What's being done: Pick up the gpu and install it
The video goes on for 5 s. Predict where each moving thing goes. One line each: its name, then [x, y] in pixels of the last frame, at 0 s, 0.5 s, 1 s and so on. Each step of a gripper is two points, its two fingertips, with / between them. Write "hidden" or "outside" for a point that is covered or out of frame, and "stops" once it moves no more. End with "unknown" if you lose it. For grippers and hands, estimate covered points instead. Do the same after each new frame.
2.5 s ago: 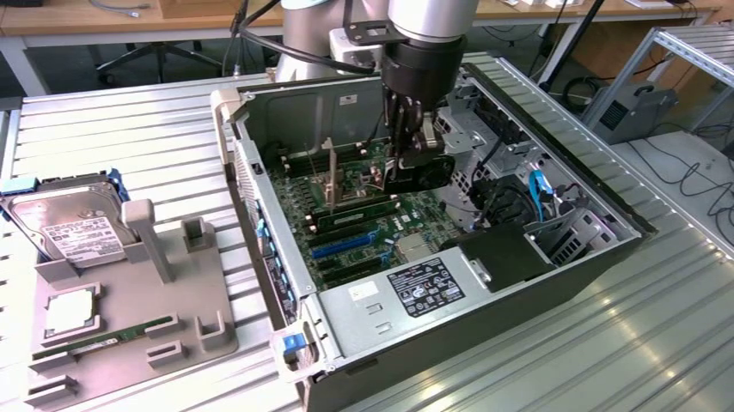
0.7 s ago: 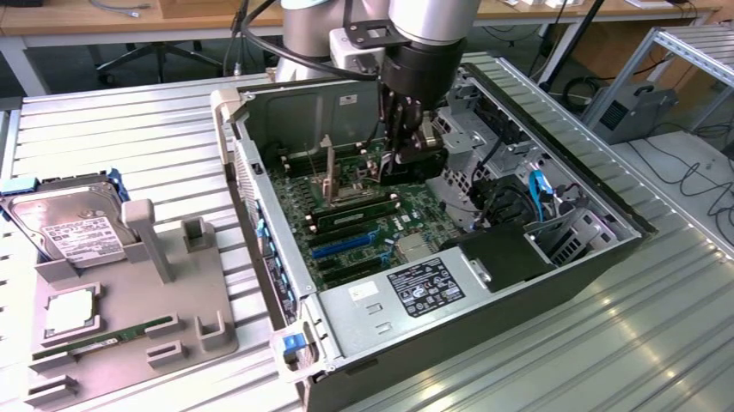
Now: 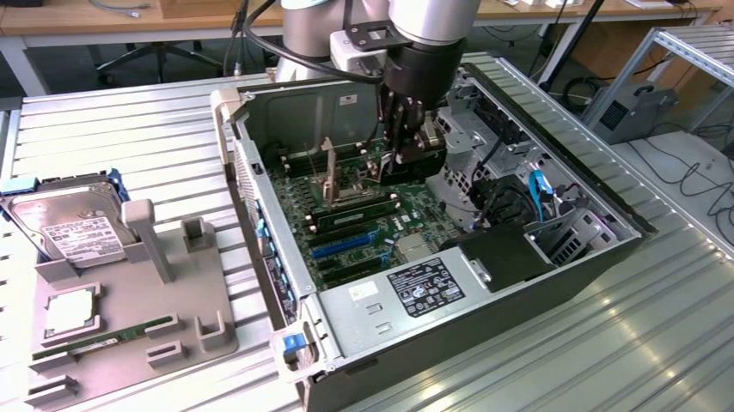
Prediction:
graphics card with black cooler: [387, 174] [383, 174] [381, 174] [380, 175] [379, 175] [379, 175] [378, 175] [377, 177] stops
robot gripper: [412, 161]/[407, 157] [408, 161]/[404, 157] [406, 162]/[402, 157] [405, 162]/[400, 158] [404, 163]/[400, 158] [404, 163]/[399, 159] [404, 164]/[399, 159] [403, 165]/[398, 161] [402, 167]/[397, 163] stops

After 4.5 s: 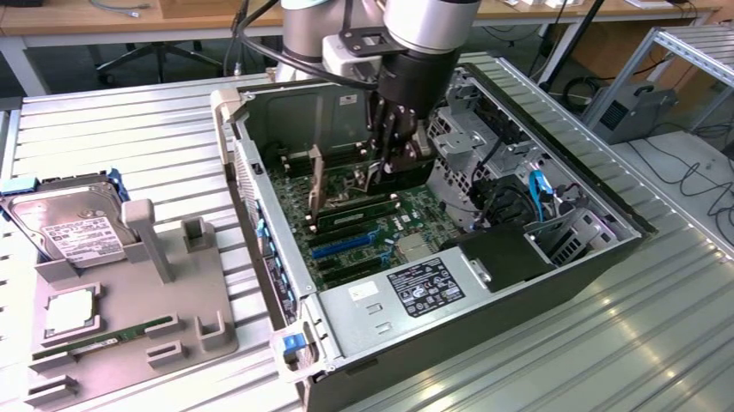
graphics card with black cooler: [374, 180] [373, 181] [372, 182] [370, 183] [368, 184] [366, 185] [365, 186] stops
robot gripper: [400, 169]/[396, 165] [399, 171]/[395, 166] [398, 172]/[393, 167] [396, 173]/[391, 168] [394, 174]/[390, 169] [393, 175]/[388, 170] [391, 176]/[386, 171] [390, 176]/[385, 172] stops

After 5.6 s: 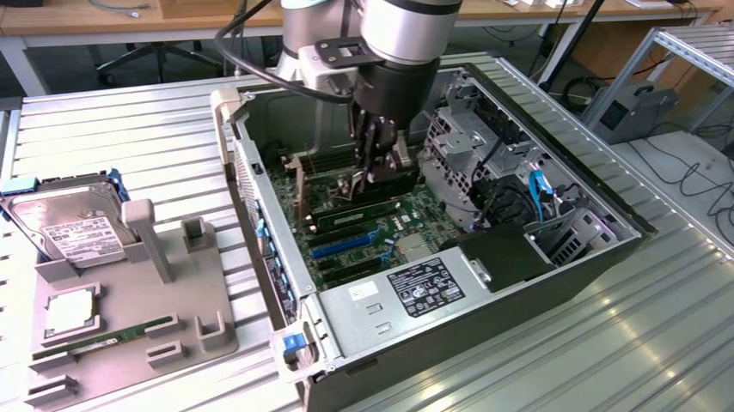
robot gripper: [383, 180]/[380, 175] [382, 180]/[378, 176] [380, 181]/[377, 176] [379, 181]/[376, 177] [378, 182]/[374, 177] [377, 182]/[373, 178] [375, 183]/[372, 179] [374, 184]/[371, 180] [373, 185]/[370, 180] stops

